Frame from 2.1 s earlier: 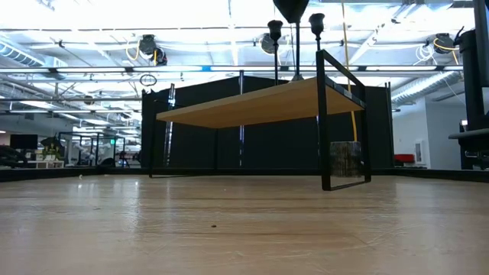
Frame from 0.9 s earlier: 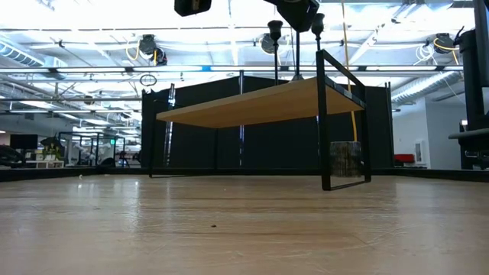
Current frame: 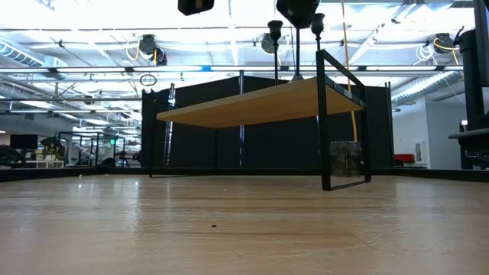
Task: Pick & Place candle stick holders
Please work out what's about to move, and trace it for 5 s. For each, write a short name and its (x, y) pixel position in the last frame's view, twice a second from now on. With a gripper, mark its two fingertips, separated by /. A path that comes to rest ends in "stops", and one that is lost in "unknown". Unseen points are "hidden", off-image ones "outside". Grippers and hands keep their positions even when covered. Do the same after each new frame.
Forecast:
metal candle tin with orange label: hidden hidden hidden (300, 1) hidden hidden hidden (330, 21) (318, 54) (302, 68) (288, 73)
robot's left gripper: outside outside outside outside (202, 5)/outside (188, 8)/outside (219, 41)/(232, 22) (224, 50)/(238, 32) stops
robot's right gripper: outside outside outside outside outside outside outside (310, 13)/(320, 24) (300, 50)/(304, 63) (288, 58)/(285, 75) (276, 64)/(273, 81)

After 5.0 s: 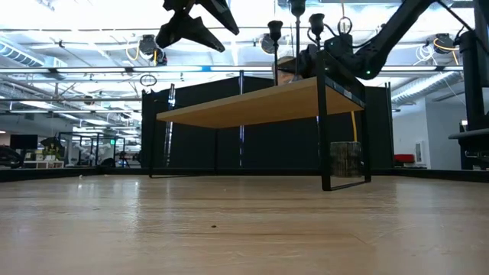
metal candle tin with orange label: (288, 73) (273, 75) (261, 79) (258, 78) (253, 80) (247, 82) (244, 83) (244, 85) stops
robot's right gripper: (276, 64)/(273, 81) (263, 64)/(257, 81) (254, 68)/(247, 85) (250, 67)/(242, 85) (243, 72)/(238, 89) (236, 73)/(232, 90) (235, 79)/(233, 94) (235, 83)/(233, 99) (235, 83)/(233, 99) (232, 79)/(229, 95) (232, 78)/(229, 94)

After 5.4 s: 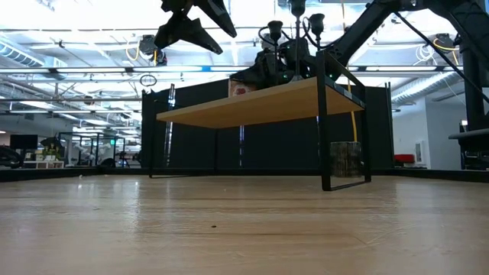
robot's right gripper: (232, 73)/(229, 89) (237, 62)/(234, 77) (244, 67)/(246, 79) (254, 74)/(259, 86) (255, 96)/(261, 106) (244, 96)/(246, 101) (239, 93)/(241, 99) (257, 88)/(261, 91) (320, 104)/(326, 102) (338, 113)/(349, 110) (340, 125)/(357, 124)

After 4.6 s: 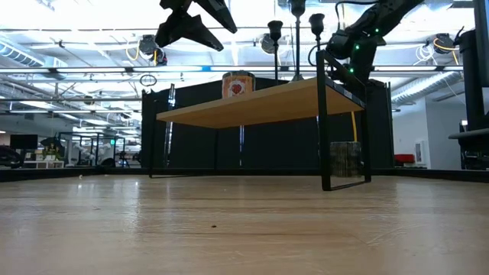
dark metal candle tin: (345, 160) (345, 160) (345, 160) (345, 160) (345, 160) (353, 154) (363, 146) (372, 139) (395, 133) (404, 128) (436, 112)
robot's left gripper: (222, 49)/(234, 31) (223, 48)/(235, 31) (223, 48)/(235, 31) (223, 48)/(235, 31) (223, 48)/(235, 31) (222, 49)/(235, 31) (222, 48)/(236, 31) (230, 41)/(243, 21) (231, 39)/(243, 19) (231, 33)/(243, 9) (227, 18)/outside
robot's right gripper: (340, 114)/(353, 112) (342, 127)/(359, 127) (346, 142)/(363, 142) (345, 148)/(357, 149) (348, 148)/(357, 149) (360, 162)/(361, 162) (363, 146)/(363, 146) (379, 127)/(379, 127) (403, 118)/(403, 118) (413, 116)/(413, 116) (437, 107)/(437, 107)

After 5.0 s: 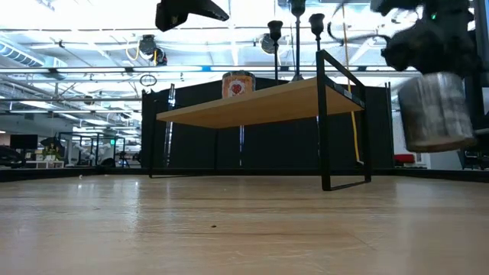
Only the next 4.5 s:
dark metal candle tin: (436, 112) (421, 68) (403, 51) (384, 52) (370, 44) (365, 23) (369, 10) (365, 4) (330, 2) (301, 23)
robot's left gripper: (227, 18)/outside (225, 15)/outside (282, 27)/outside (304, 17)/outside (307, 34)/outside (339, 40)/outside (360, 41)/outside (364, 27)/outside (361, 33)/outside (341, 63)/outside
robot's right gripper: (437, 107)/(437, 107) (437, 73)/(437, 73) (393, 59)/(393, 59) (388, 71)/(388, 71) (376, 55)/(376, 55) (368, 39)/(368, 39) (365, 33)/(365, 33) (359, 26)/(359, 26) (340, 25)/(340, 25) (344, 24)/(346, 30)

